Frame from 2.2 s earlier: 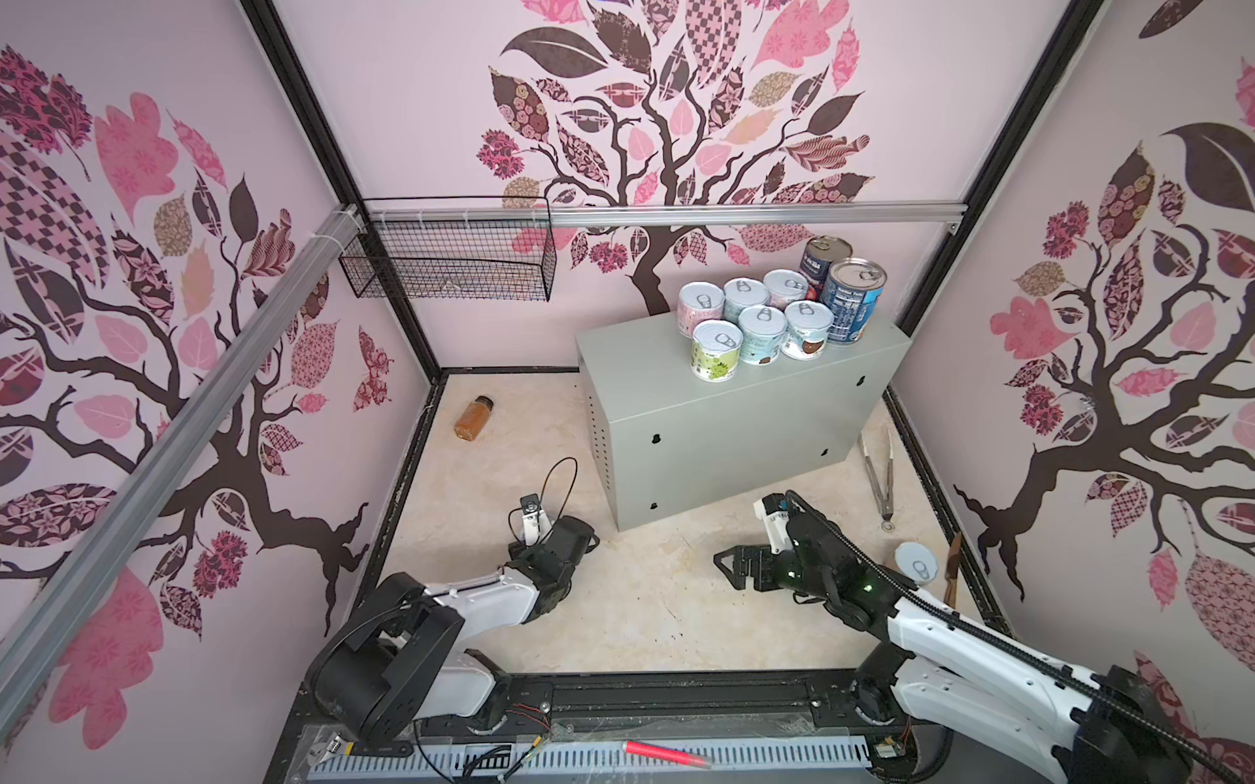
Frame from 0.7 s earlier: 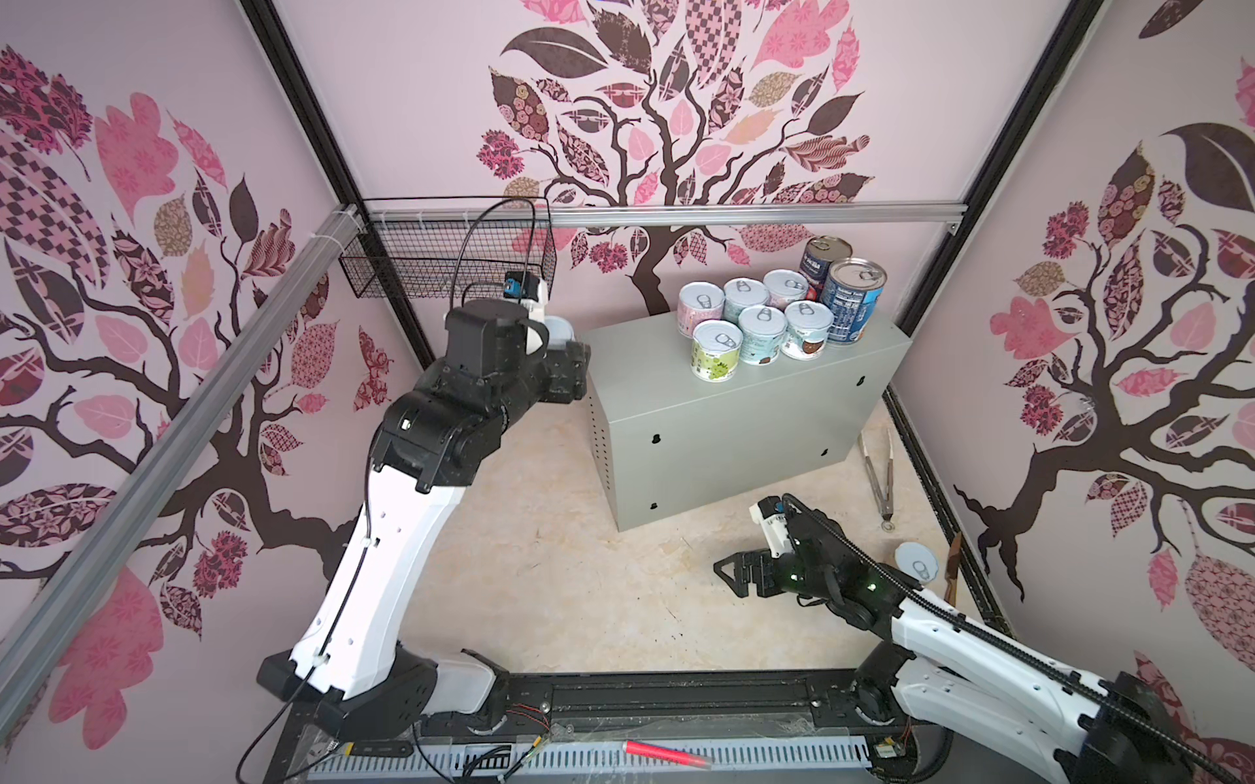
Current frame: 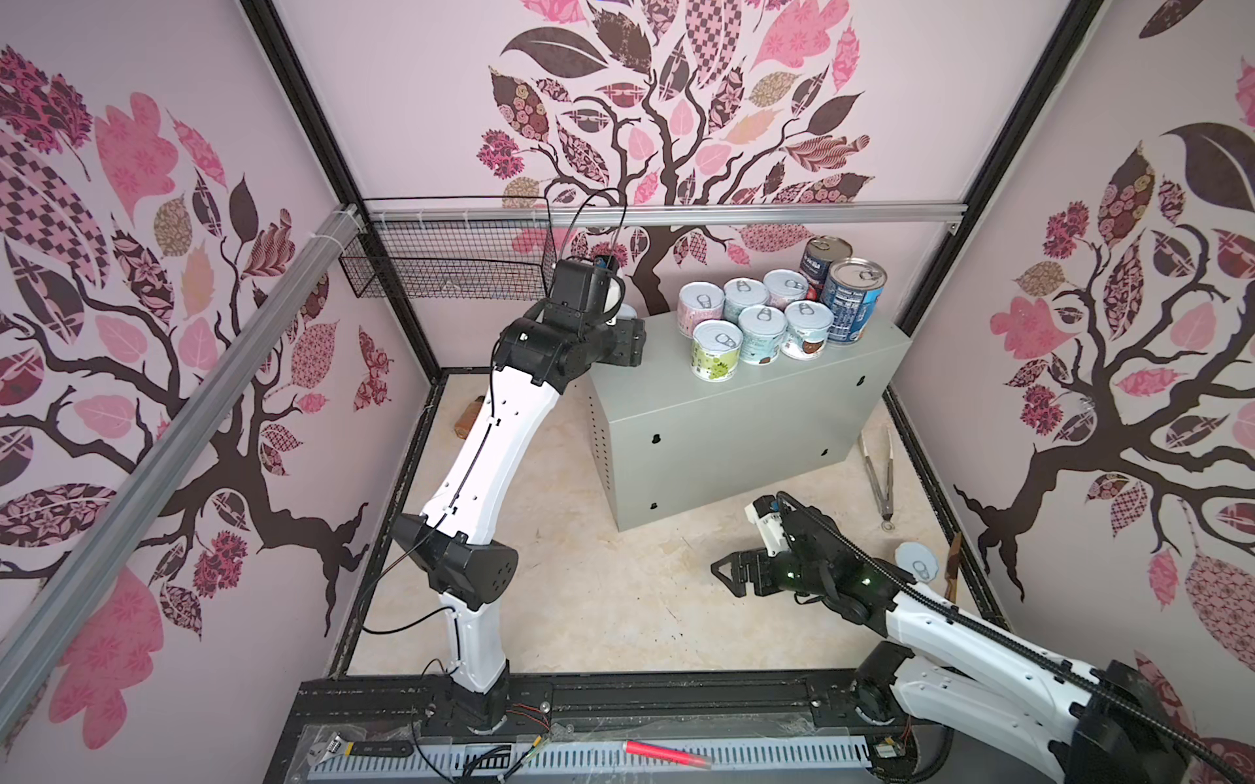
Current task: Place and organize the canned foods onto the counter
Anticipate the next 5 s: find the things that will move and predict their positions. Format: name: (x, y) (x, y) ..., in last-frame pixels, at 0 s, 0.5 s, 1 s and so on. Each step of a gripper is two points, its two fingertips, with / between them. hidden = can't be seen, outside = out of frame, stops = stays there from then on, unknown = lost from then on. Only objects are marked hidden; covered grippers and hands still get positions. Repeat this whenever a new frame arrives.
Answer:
yellow-labeled can: (620, 329) (637, 321) (642, 325) (645, 327) (645, 327) (647, 327) (653, 326) stops
robot's left gripper: (597, 330)/(638, 335) (619, 319)/(658, 325) (628, 320)/(669, 328) (624, 299)/(673, 308) (580, 291)/(614, 294) (594, 321)/(619, 322) (604, 325)/(628, 326) (582, 324)/(624, 324) (550, 400)/(600, 399) (528, 490)/(580, 486) (531, 521)/(581, 515)
robot's right gripper: (712, 569)/(748, 561) (711, 573)/(747, 565) (711, 572)/(747, 563) (712, 570)/(747, 562) (712, 570)/(748, 562) (712, 569)/(748, 561) (713, 569)/(750, 562) (728, 547)/(771, 547) (789, 522)/(840, 543) (871, 515)/(915, 559) (904, 533)/(942, 583)

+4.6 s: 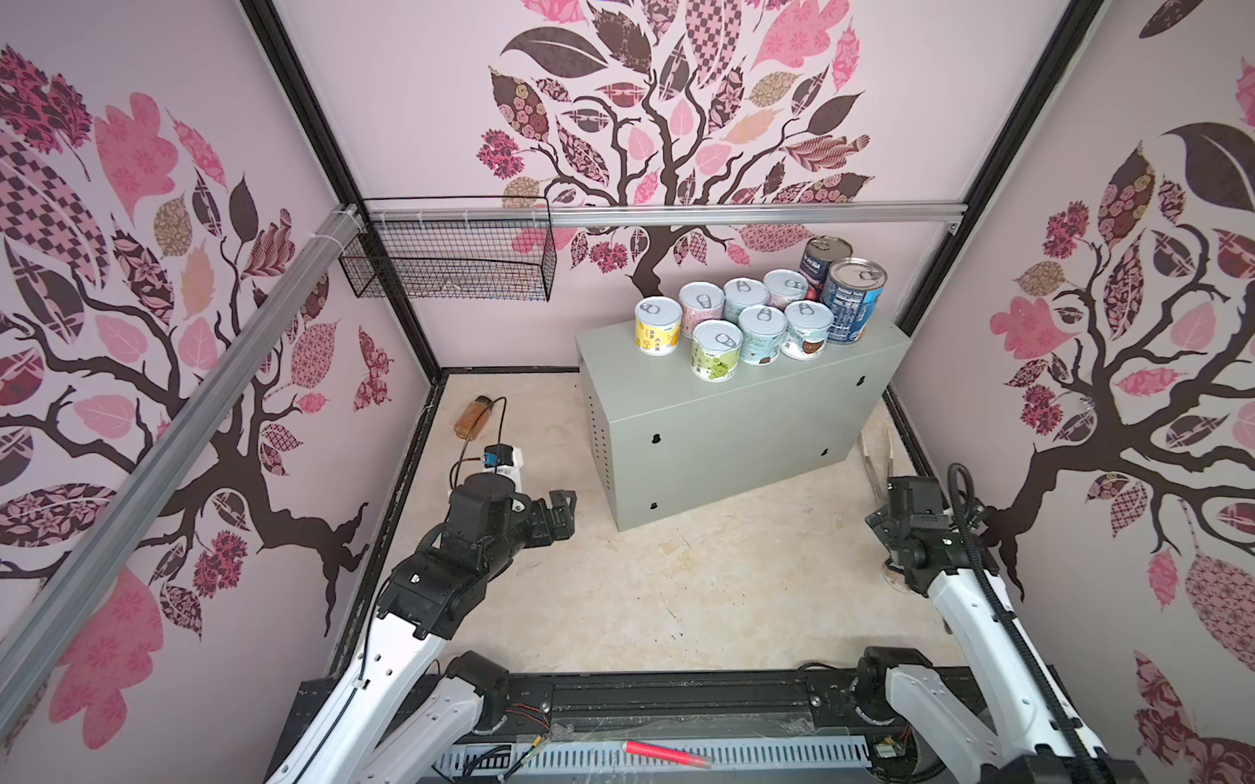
orange-labeled can: hidden (906, 566) (905, 566) (902, 562) (895, 555) (856, 543) (790, 543) (720, 553) stops
robot's left gripper: (524, 503)/(575, 497) (533, 522)/(584, 516) (534, 521)/(584, 516) (539, 522)/(589, 519) (539, 523)/(589, 520) (538, 523)/(588, 520) (536, 523)/(586, 518) (532, 521)/(582, 516) stops
robot's right gripper: (892, 520)/(932, 569) (904, 533)/(942, 583) (900, 536)/(937, 584) (891, 540)/(929, 585) (891, 535)/(922, 567) (844, 523)/(880, 543) (748, 534)/(785, 533) (698, 551)/(734, 542) (688, 553)/(734, 538) (709, 581)/(752, 558) (703, 578)/(746, 555)

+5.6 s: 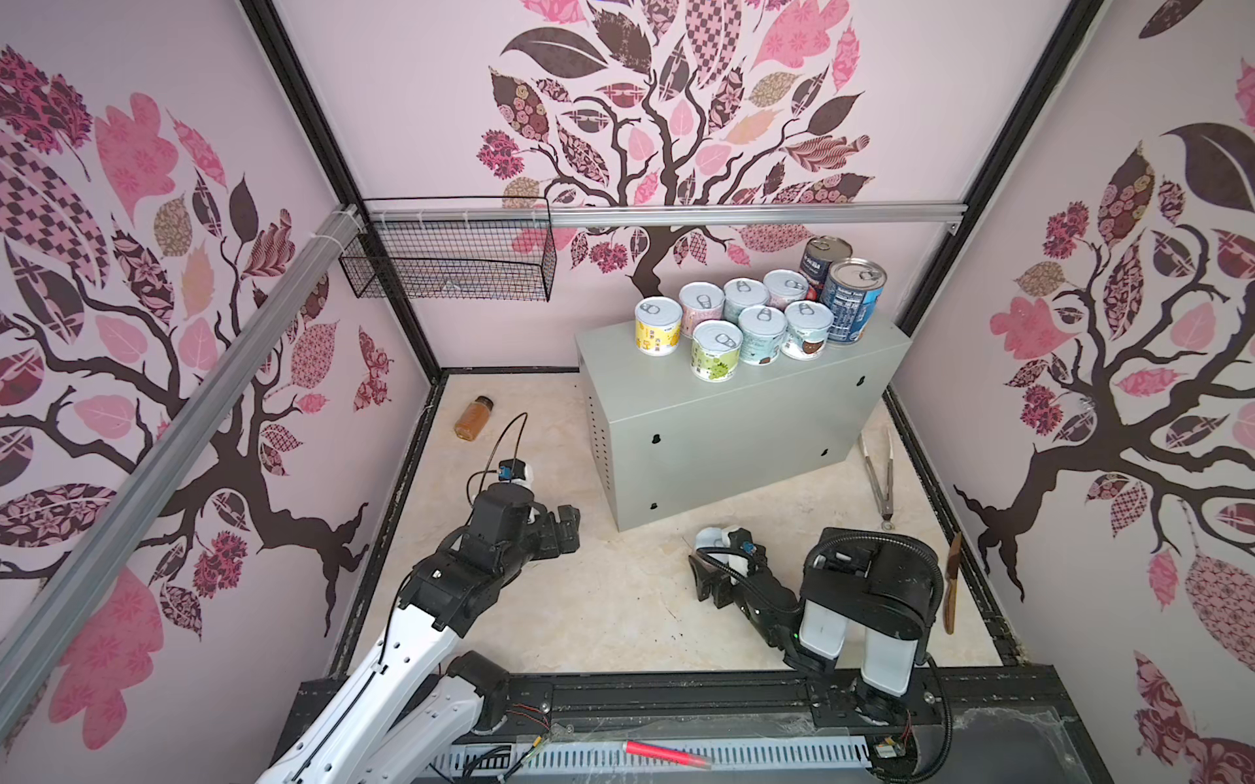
orange-labeled can: (716, 553) (714, 553) (716, 553) (719, 540) (724, 529) (702, 484) (660, 439) (624, 400) (620, 378) (609, 376) (609, 373)
robot's right gripper: (691, 557)/(733, 539) (687, 545)/(721, 532) (692, 545)/(725, 531) (695, 538)/(729, 520) (697, 535)/(730, 512) (675, 498)/(707, 470) (632, 446)/(668, 419) (586, 414)/(623, 388) (596, 370)/(635, 349) (578, 375)/(615, 352) (579, 369)/(616, 347)

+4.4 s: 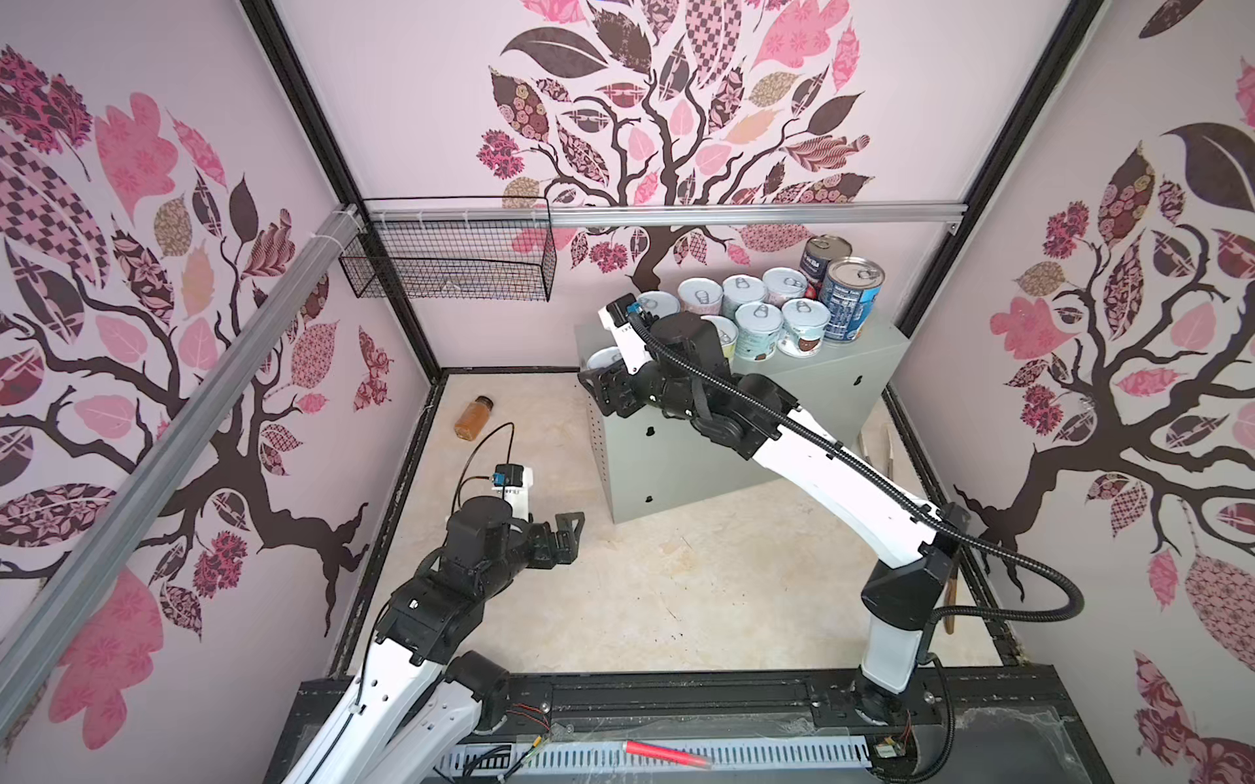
orange-labeled can: (610, 376) (608, 372) (613, 374) (616, 374) (617, 374) (618, 374) (621, 373) (635, 363) (654, 354) (668, 350) (671, 349)
robot's left gripper: (534, 517)/(584, 518) (534, 516)/(584, 518) (534, 516)/(584, 519) (531, 497)/(582, 501) (556, 417)/(592, 424) (578, 399)/(606, 407) (594, 384)/(620, 392) (612, 371)/(636, 379) (629, 363)/(652, 370) (646, 359)/(668, 366) (644, 357)/(671, 365)
robot's right gripper: (581, 374)/(619, 352) (578, 370)/(615, 348) (582, 374)/(624, 348) (581, 349)/(630, 319) (617, 339)/(669, 306) (726, 415)/(771, 382) (723, 478)/(763, 449) (724, 496)/(762, 465) (723, 504)/(762, 472) stops

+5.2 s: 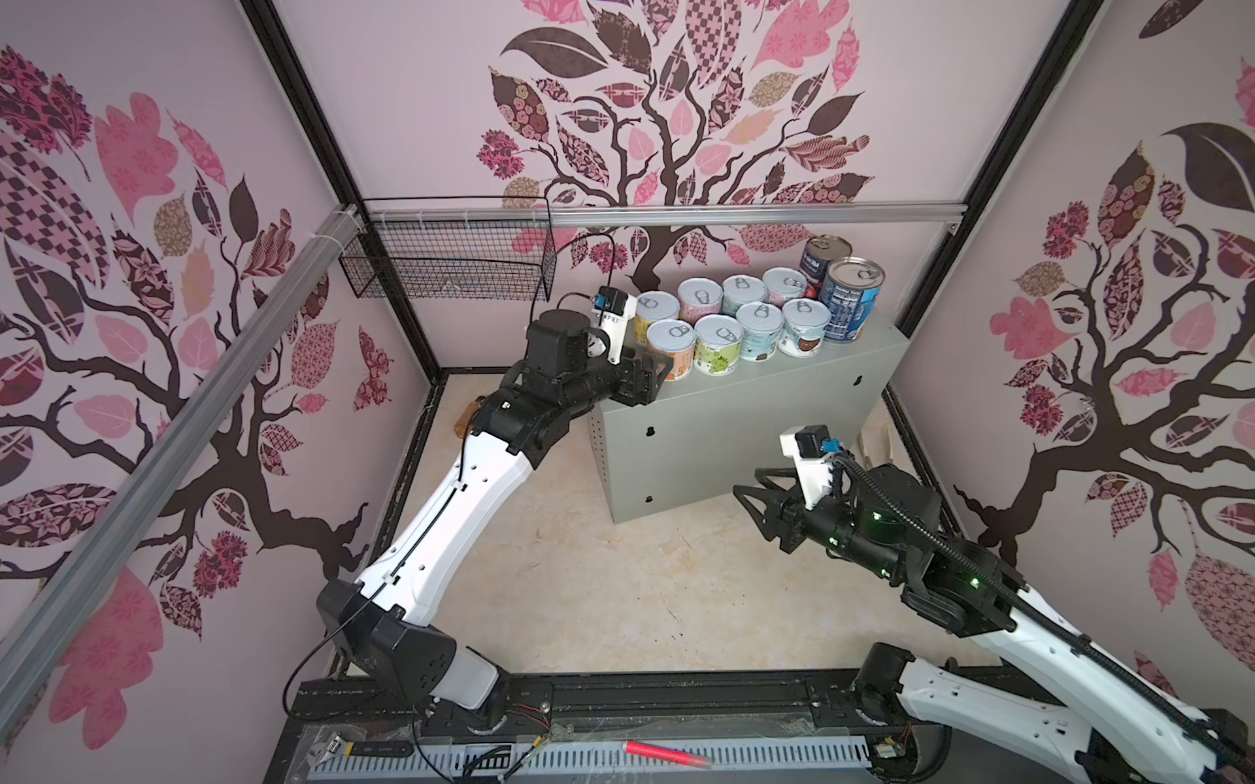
robot's left gripper: (634, 351)/(671, 362) (592, 377)/(643, 387) (563, 443)/(614, 452) (560, 457)/(611, 467) (558, 457)/(609, 467) (547, 455)/(600, 463) (523, 468)/(577, 469) (485, 500)/(536, 490) (469, 486)/(516, 475) (482, 478)/(528, 472) (482, 475)/(529, 470)
robot's right gripper: (734, 488)/(756, 473) (735, 412)/(749, 407) (717, 380)/(725, 378) (711, 368)/(717, 367) (705, 366)/(711, 365) (707, 357)/(720, 355) (761, 416)/(788, 411) (785, 483)/(839, 488) (859, 488)/(913, 511) (844, 479)/(897, 497) (807, 476)/(855, 481)

